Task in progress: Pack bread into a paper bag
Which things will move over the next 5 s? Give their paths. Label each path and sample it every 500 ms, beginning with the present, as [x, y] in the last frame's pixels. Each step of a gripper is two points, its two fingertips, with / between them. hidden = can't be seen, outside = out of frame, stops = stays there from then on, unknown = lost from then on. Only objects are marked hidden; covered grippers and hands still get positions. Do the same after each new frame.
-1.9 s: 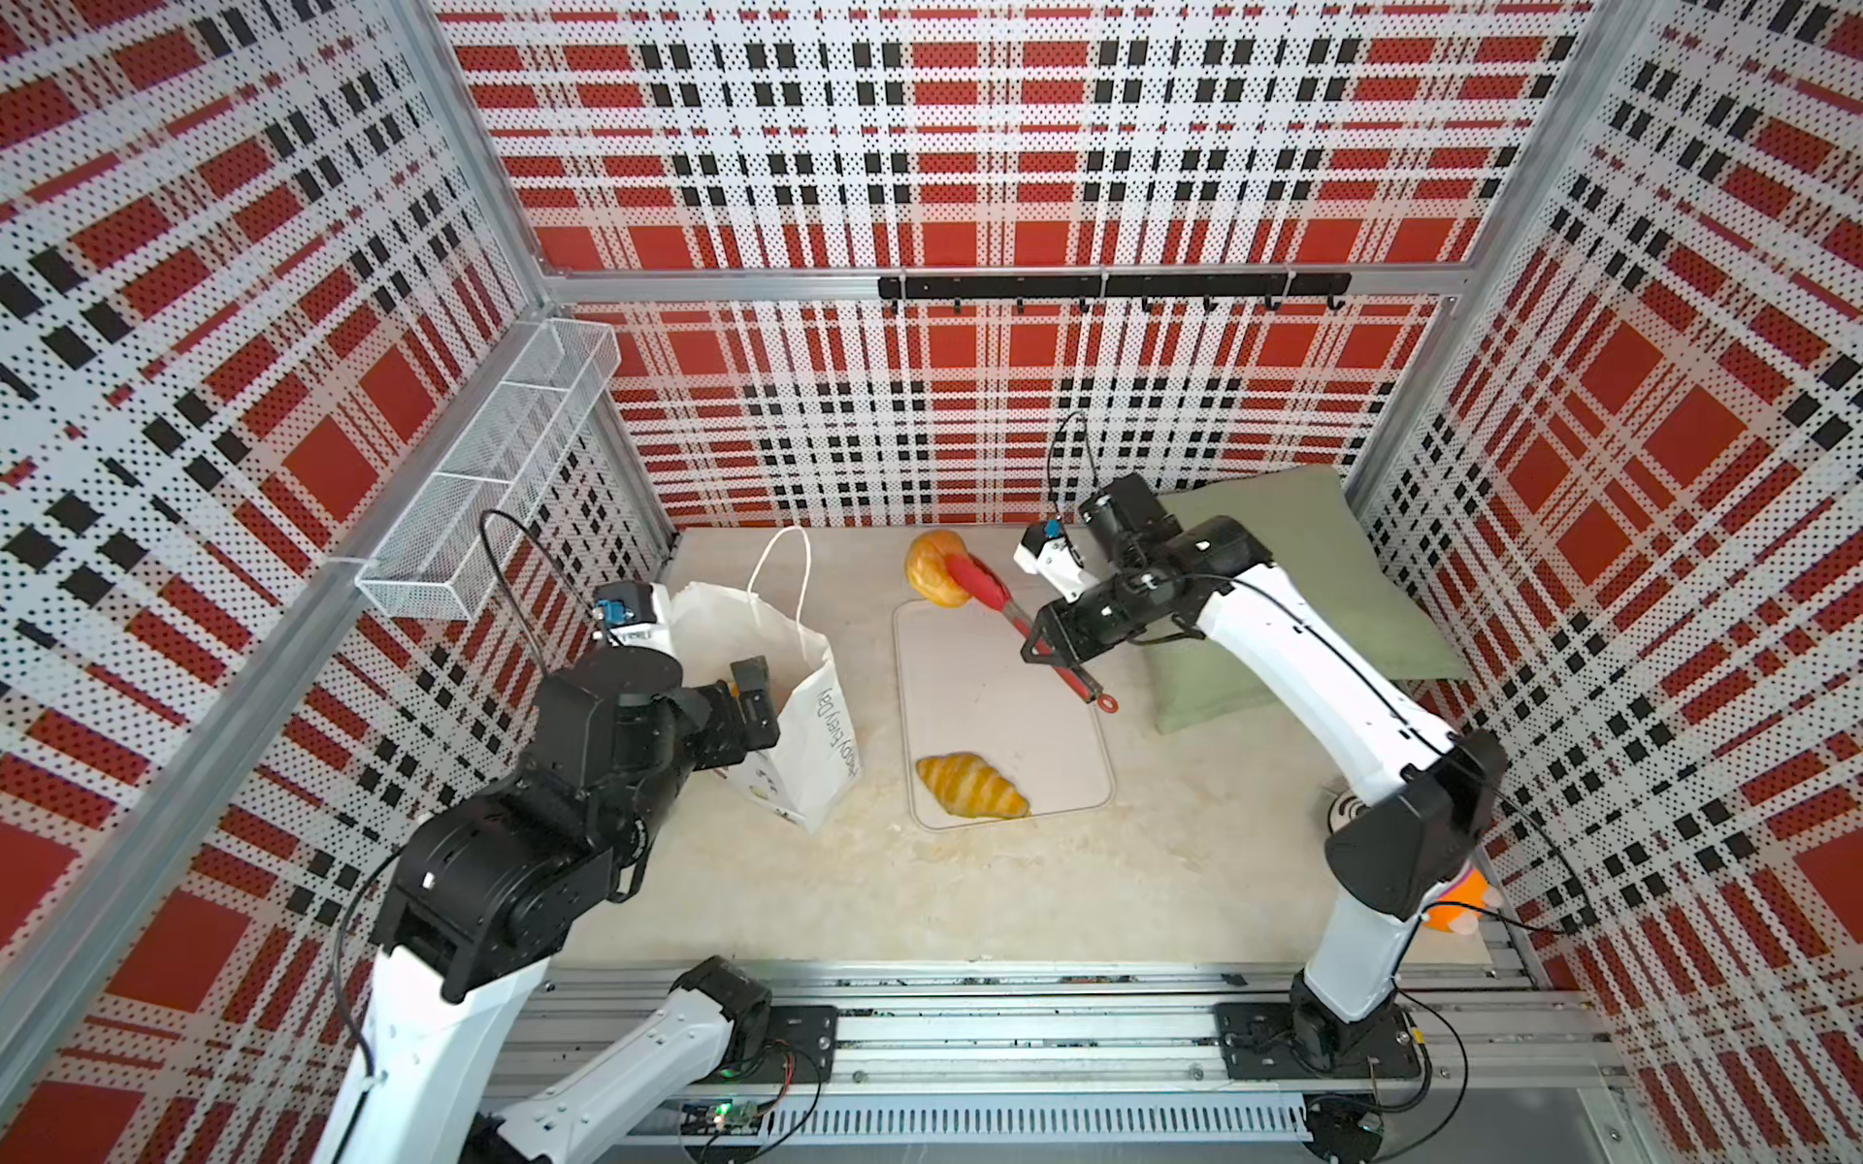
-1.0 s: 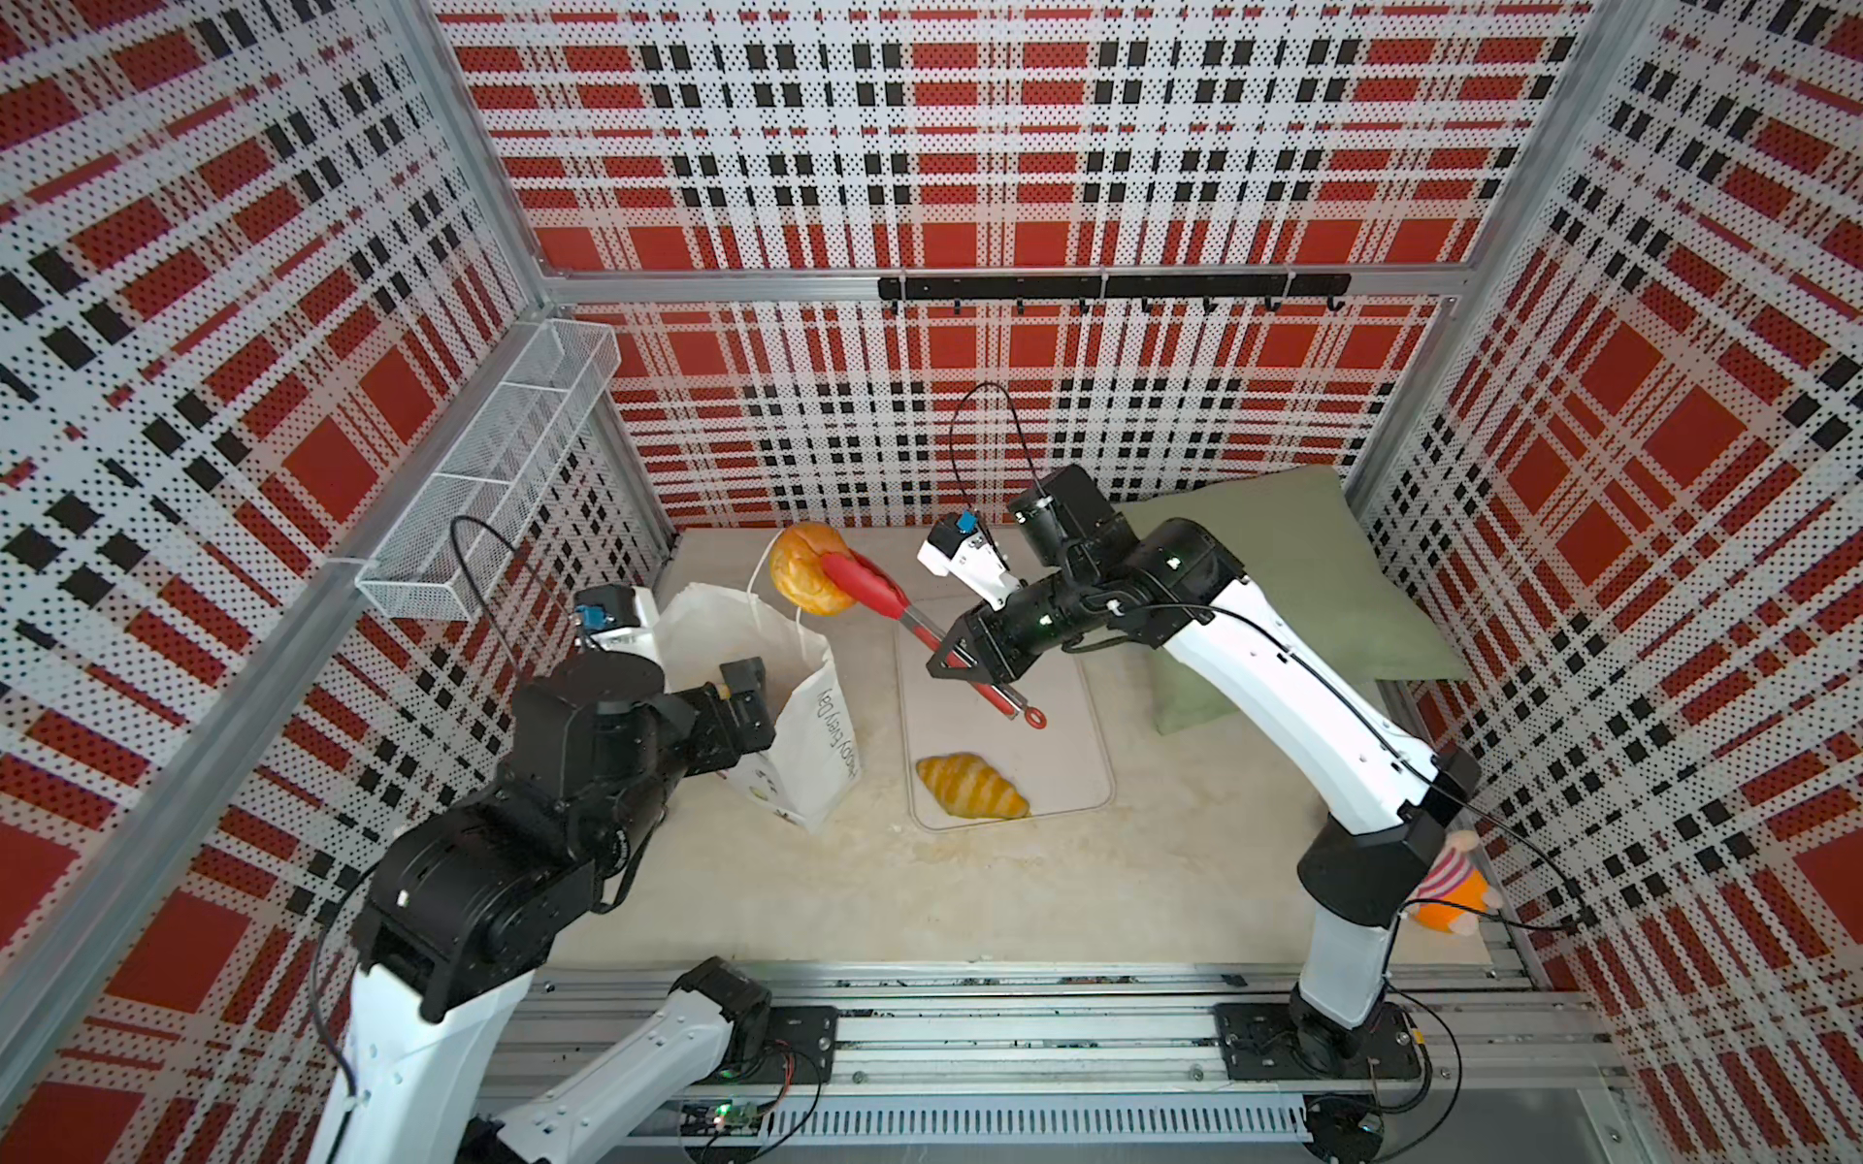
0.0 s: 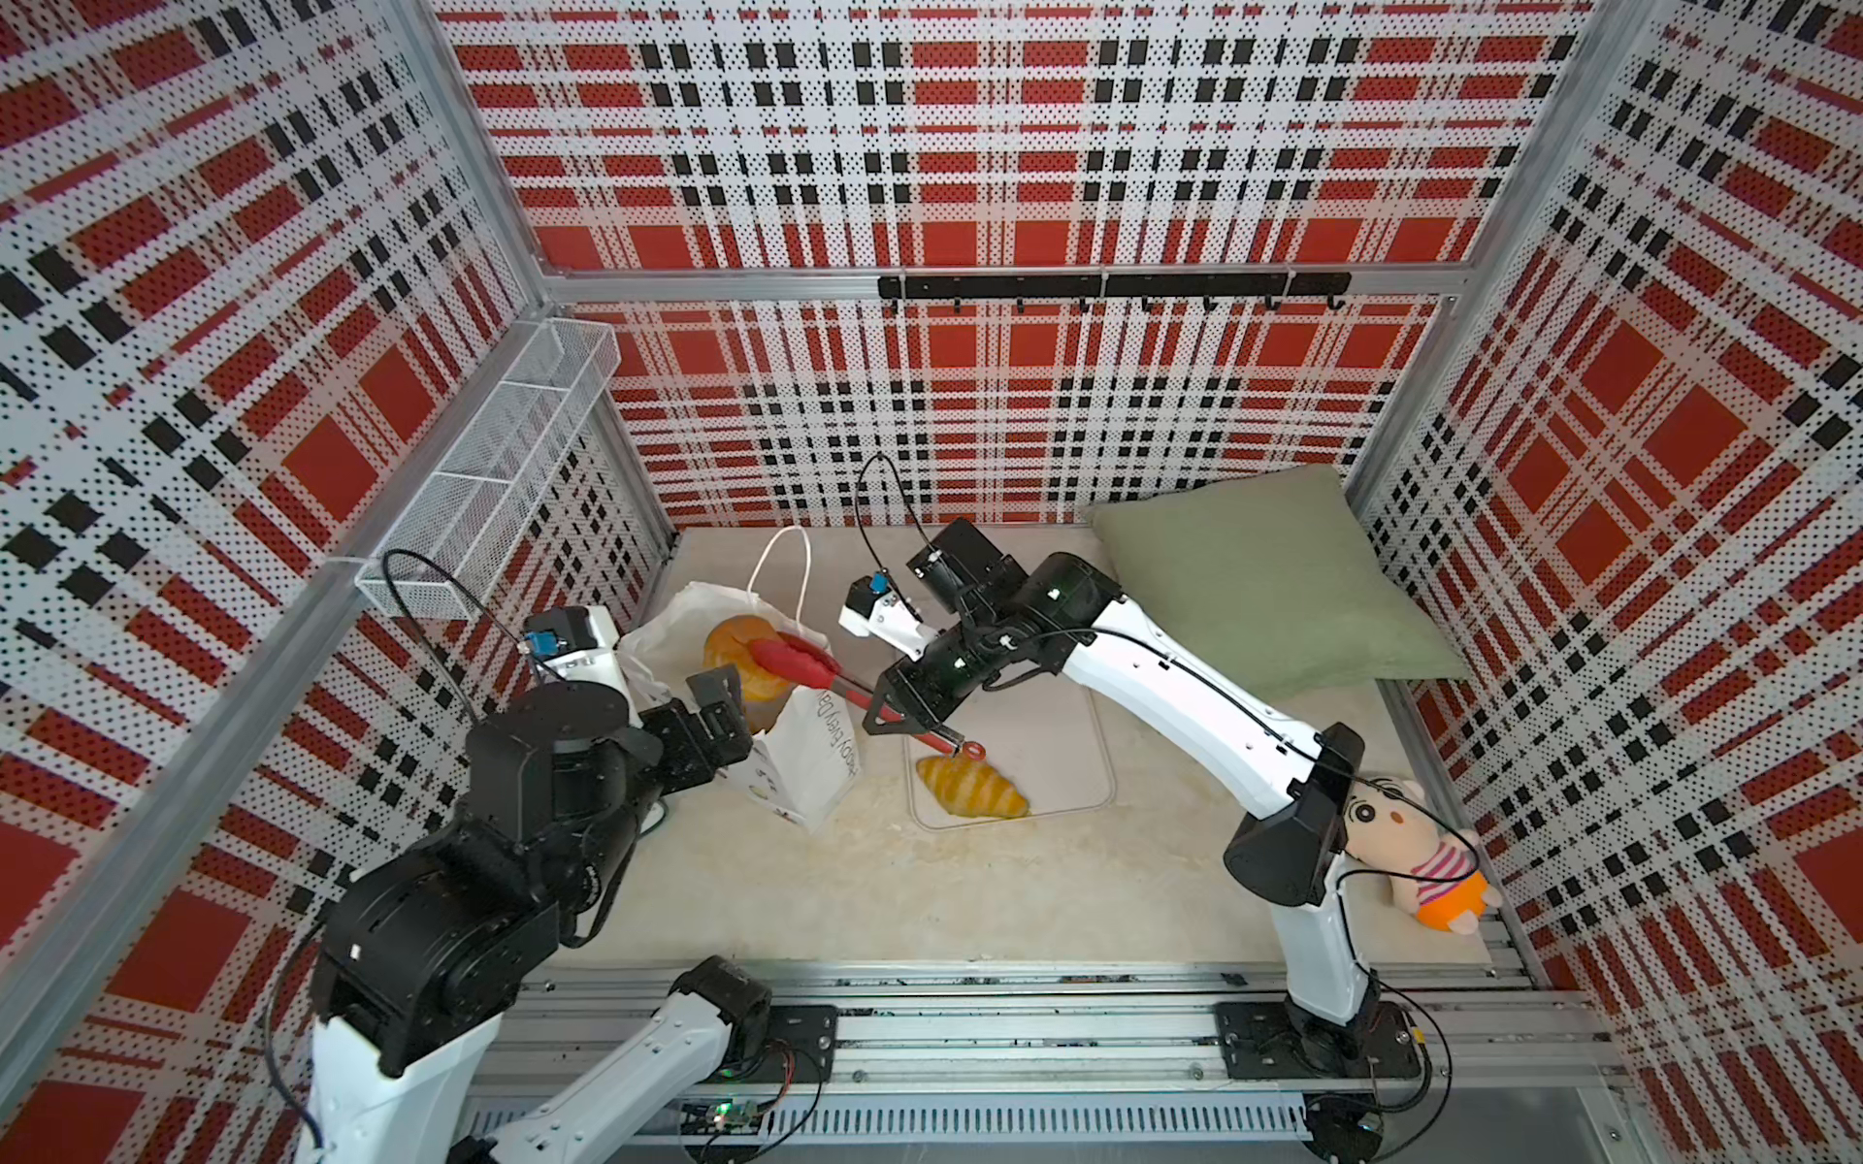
golden croissant: [969, 786] [969, 786] [969, 786] [969, 786] [969, 786] [967, 783] [946, 725] [846, 633] [780, 603] [744, 619] [750, 666]
red-tipped tongs: [865, 698] [867, 686] [919, 672] [1050, 760] [1071, 786] [1048, 803] [1042, 771] [969, 703] [912, 677] [871, 682] [852, 682]
robot's right gripper: [867, 730]/[881, 717] [859, 724]/[878, 707] [892, 690]/[913, 672] [1072, 800]/[1098, 779] [1072, 817]/[1098, 793] [1053, 834]/[1076, 810] [1043, 791]/[1054, 780] [982, 691]/[994, 678] [913, 711]/[924, 699] [869, 710]/[880, 698] [851, 718]/[874, 695]

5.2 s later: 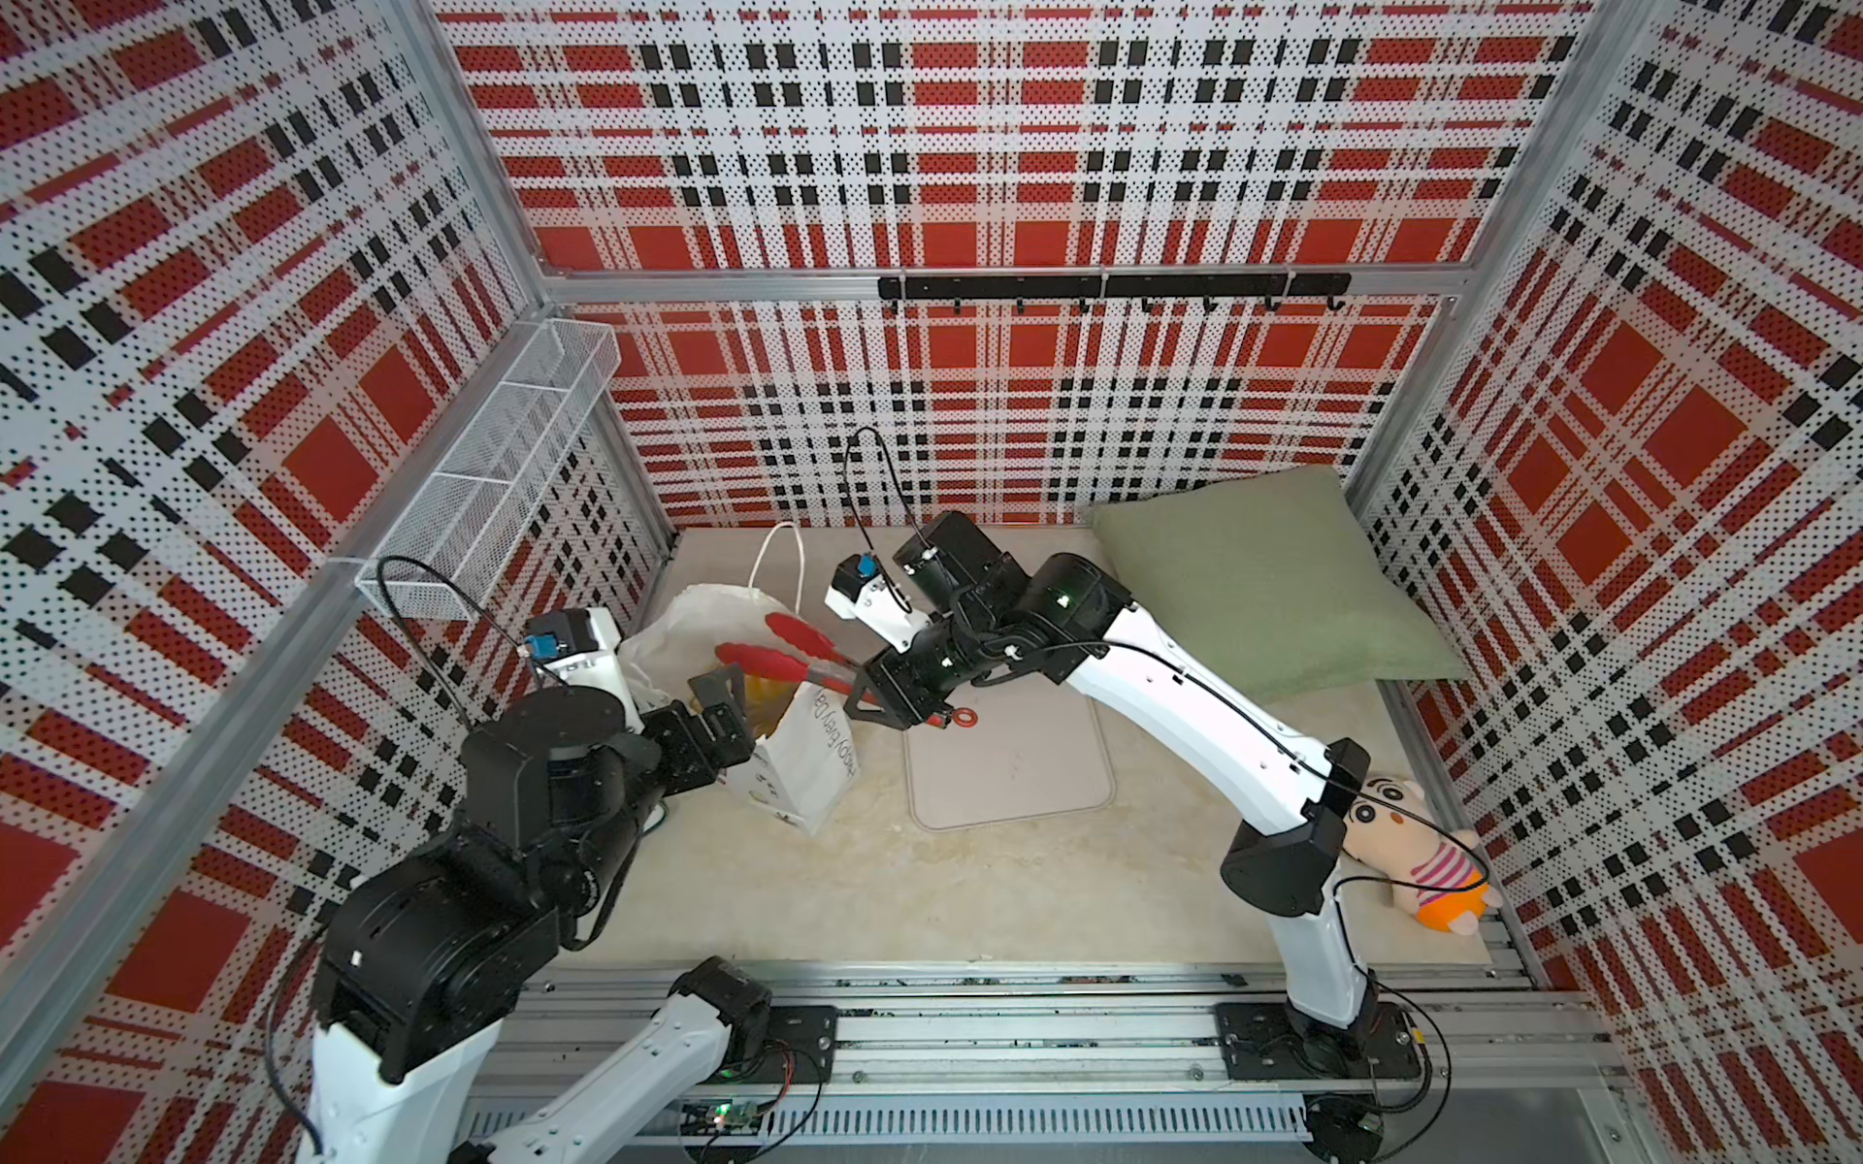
golden croissant: [763, 693] [753, 701] hidden hidden hidden hidden [739, 698] [744, 698] [702, 695] [647, 691] [627, 690]
red-tipped tongs: [850, 681] [988, 658] [1106, 707] [1106, 744] [1036, 712] stops
white paper bag: [745, 701] [743, 701] [742, 701] [742, 701] [742, 701] [742, 701] [742, 701] [733, 690] [690, 679] [640, 670] [623, 666]
robot's left gripper: [639, 702]/[741, 671] [614, 711]/[718, 679] [707, 641]/[805, 636] [794, 597]/[884, 603] [799, 610]/[887, 616] [792, 617]/[881, 622] [865, 615]/[950, 637] [937, 659]/[1009, 700] [737, 698]/[815, 697] [728, 682]/[803, 675] [719, 680]/[793, 668]
robot's right gripper: [849, 712]/[873, 689] [1010, 685]/[1028, 671] [1110, 703]/[1126, 695] [1118, 771]/[1132, 763] [1029, 715]/[1043, 710] [1008, 743]/[1066, 718] [1076, 710]/[1150, 690] [1180, 666]/[1266, 663] [1219, 683]/[1301, 688] [1214, 683]/[1289, 689] [1226, 665]/[1300, 672]

